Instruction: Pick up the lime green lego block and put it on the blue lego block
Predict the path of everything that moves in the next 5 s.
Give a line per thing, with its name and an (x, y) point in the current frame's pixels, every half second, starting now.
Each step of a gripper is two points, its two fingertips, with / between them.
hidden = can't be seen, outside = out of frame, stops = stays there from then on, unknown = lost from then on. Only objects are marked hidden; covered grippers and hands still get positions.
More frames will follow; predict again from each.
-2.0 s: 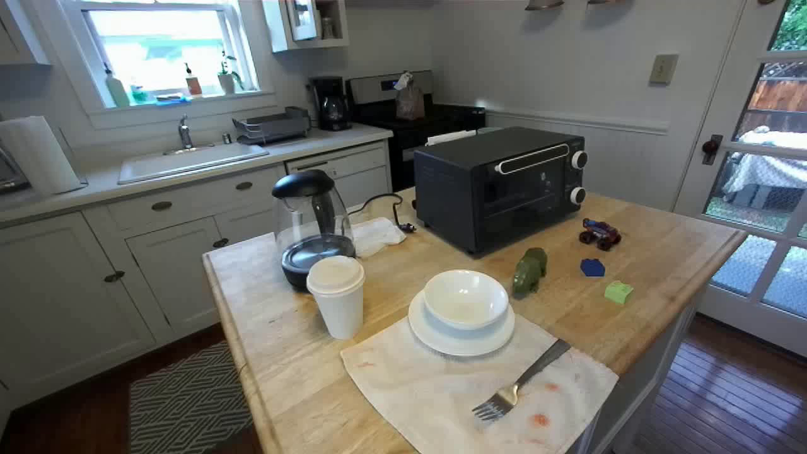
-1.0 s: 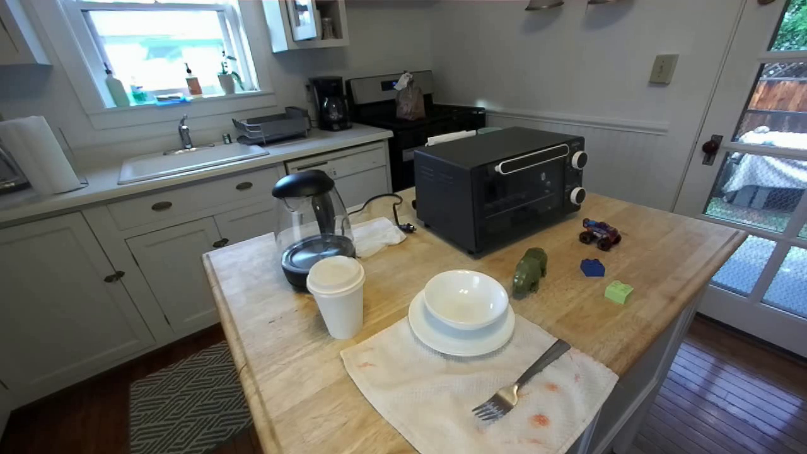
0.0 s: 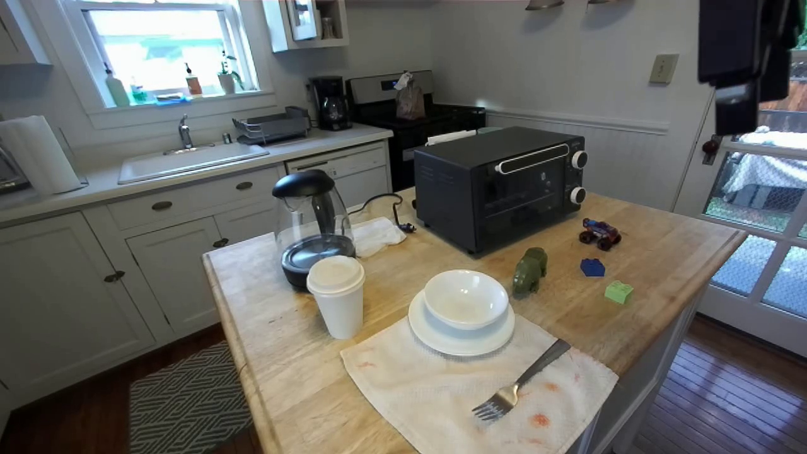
gripper: (767, 100)/(734, 131) (704, 166)/(668, 194) (702, 170)/(666, 197) (702, 198)/(673, 232) (660, 229)/(648, 264) (654, 238)/(645, 268) (655, 240)/(645, 270) (670, 261)/(652, 288) (676, 275)/(654, 301) (663, 281)/(643, 307) (651, 284)/(632, 308)

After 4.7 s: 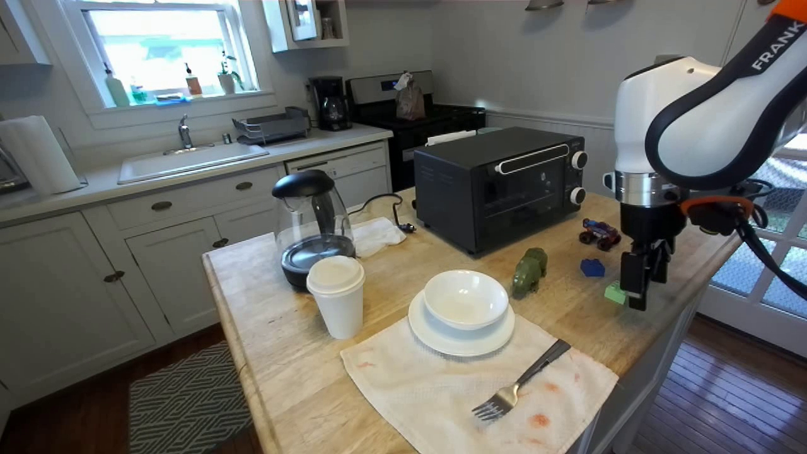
lime green lego block: (618, 293) (618, 293) (618, 293) (618, 293) (618, 293) (618, 293) (617, 291) (613, 270) (615, 256) stops
gripper: (657, 282)/(638, 307) (651, 284)/(632, 308) (638, 277)/(618, 301) (633, 278)/(614, 302) (627, 277)/(611, 298) (623, 284)/(614, 296) (620, 285)/(614, 294) (618, 265)/(610, 273) (621, 250)/(610, 256) stops

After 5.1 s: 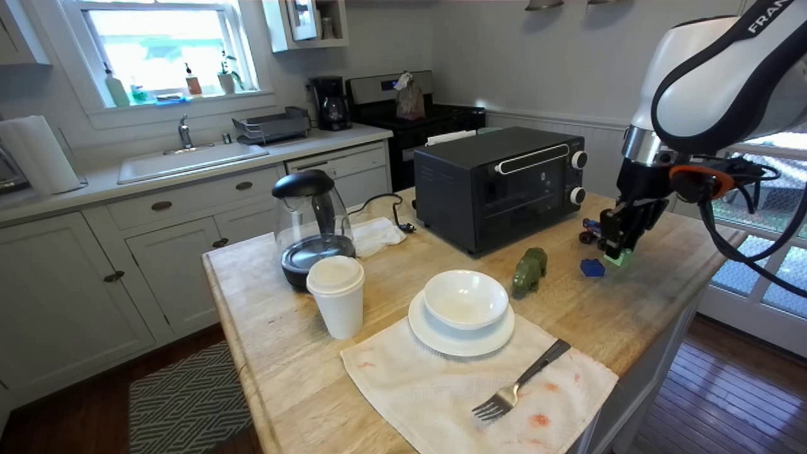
lime green lego block: (617, 255) (612, 257) (604, 253) (602, 255) (601, 256) stops
gripper: (625, 251)/(612, 256) (620, 254)/(606, 258) (610, 251)/(595, 253) (609, 254)/(593, 255) stops

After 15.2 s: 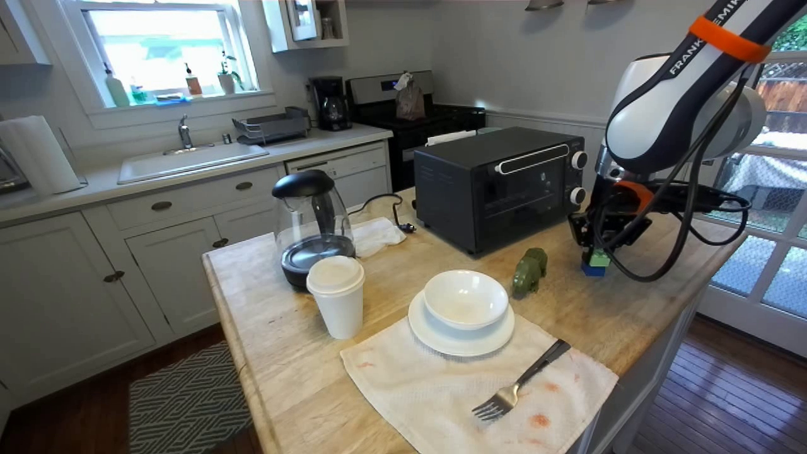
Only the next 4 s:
gripper: (604, 261)/(587, 261) (602, 261)/(585, 260) (602, 261)/(585, 261) (602, 261)/(584, 261) (617, 265)/(578, 266) (617, 258)/(573, 260) (616, 233)/(574, 235) (620, 205)/(577, 206) (621, 196)/(578, 197)

